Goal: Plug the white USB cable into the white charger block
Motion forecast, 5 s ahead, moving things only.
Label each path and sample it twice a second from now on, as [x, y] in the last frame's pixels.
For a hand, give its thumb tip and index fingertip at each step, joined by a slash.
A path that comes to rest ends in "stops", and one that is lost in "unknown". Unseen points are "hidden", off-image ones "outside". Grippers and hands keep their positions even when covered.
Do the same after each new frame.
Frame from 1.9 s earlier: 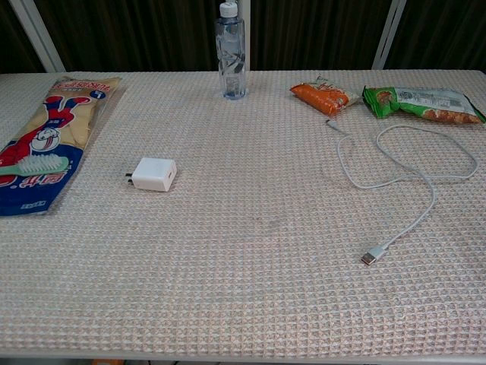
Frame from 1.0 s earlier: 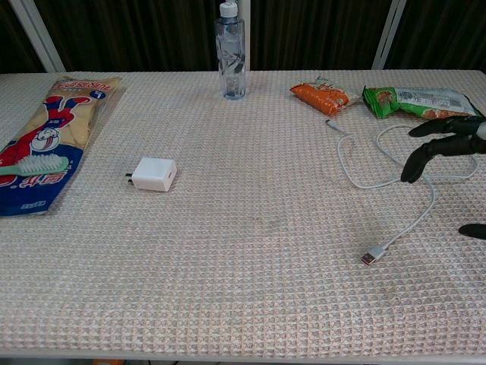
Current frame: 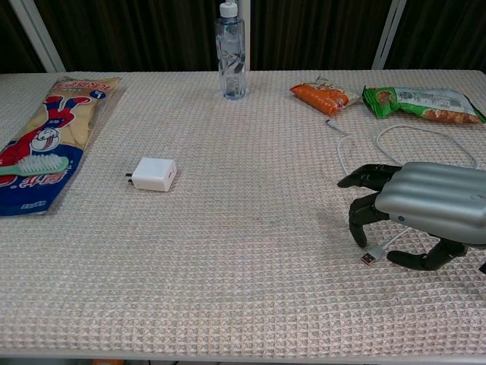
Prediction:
white USB cable: [406, 175] [406, 175] [406, 175] [405, 174] [402, 163] [402, 152] [416, 129] stops
white charger block: [153, 174] [153, 174] [153, 174] [153, 174] [153, 174] [153, 174] [153, 174] [153, 174] [154, 174] [154, 173] [146, 151]
left robot hand: outside outside outside outside outside outside [65, 172]/[109, 116] [118, 184]/[151, 142] [143, 188]/[169, 156] [149, 186]/[170, 158] [144, 166]/[160, 137]
right robot hand: [388, 255]/[363, 246] [390, 257]/[368, 246] [387, 257]/[369, 248] [384, 246]/[370, 239] [388, 204]/[375, 195] [409, 148]/[401, 135] [446, 62]/[437, 47] [473, 61]/[464, 43] outside outside [468, 67]/[461, 52]

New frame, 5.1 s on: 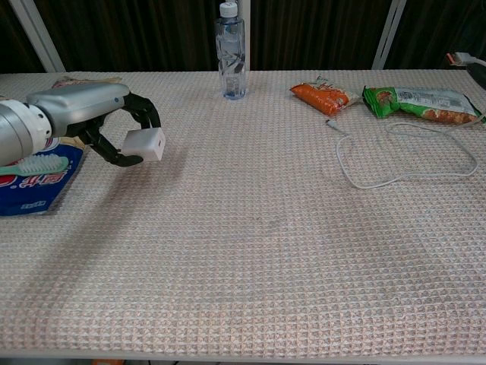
white USB cable: [416, 128] [394, 130] [377, 128] [361, 128] [355, 128] [352, 128] [350, 129] [350, 129] stops
white charger block: [143, 144] [137, 103] [153, 69] [167, 63] [173, 61] [175, 64] [175, 69] [176, 72] [176, 75] [176, 76] [178, 78]
left robot hand: [141, 159]/[156, 130] [137, 118]/[149, 87] [156, 84]/[163, 52] [173, 78]/[176, 47] [179, 78]/[181, 45] [181, 81]/[183, 47] [181, 86]/[183, 53] [181, 88]/[184, 56] [181, 91]/[183, 59] [181, 92]/[184, 60] [183, 94]/[185, 63]
right robot hand: [468, 67]/[461, 52] [351, 71]/[345, 59] [267, 66]/[260, 55] [230, 69]/[225, 57] [222, 69]/[218, 56] [217, 71]/[214, 59] [214, 73]/[212, 62] [212, 76]/[210, 65] [210, 79]/[207, 68] [208, 82]/[205, 71] [207, 85]/[204, 73]

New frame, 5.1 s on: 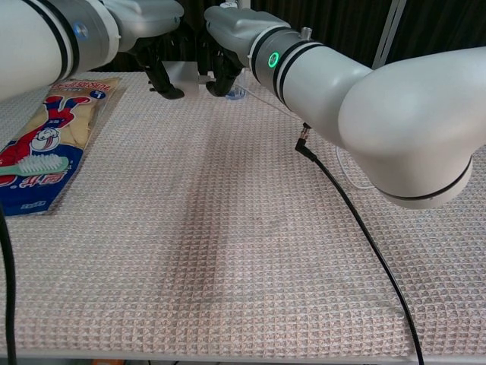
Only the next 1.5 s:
white USB cable: [347, 131] [346, 131] [343, 135] [340, 141]
white charger block: [178, 79] [176, 81] [165, 98] [153, 122]
left robot hand: [183, 95]/[185, 63] [181, 97]/[183, 65] [169, 113]/[174, 82] [155, 135]/[163, 106]
right robot hand: [207, 85]/[204, 74] [212, 94]/[211, 74] [259, 96]/[258, 62] [315, 83]/[309, 43]

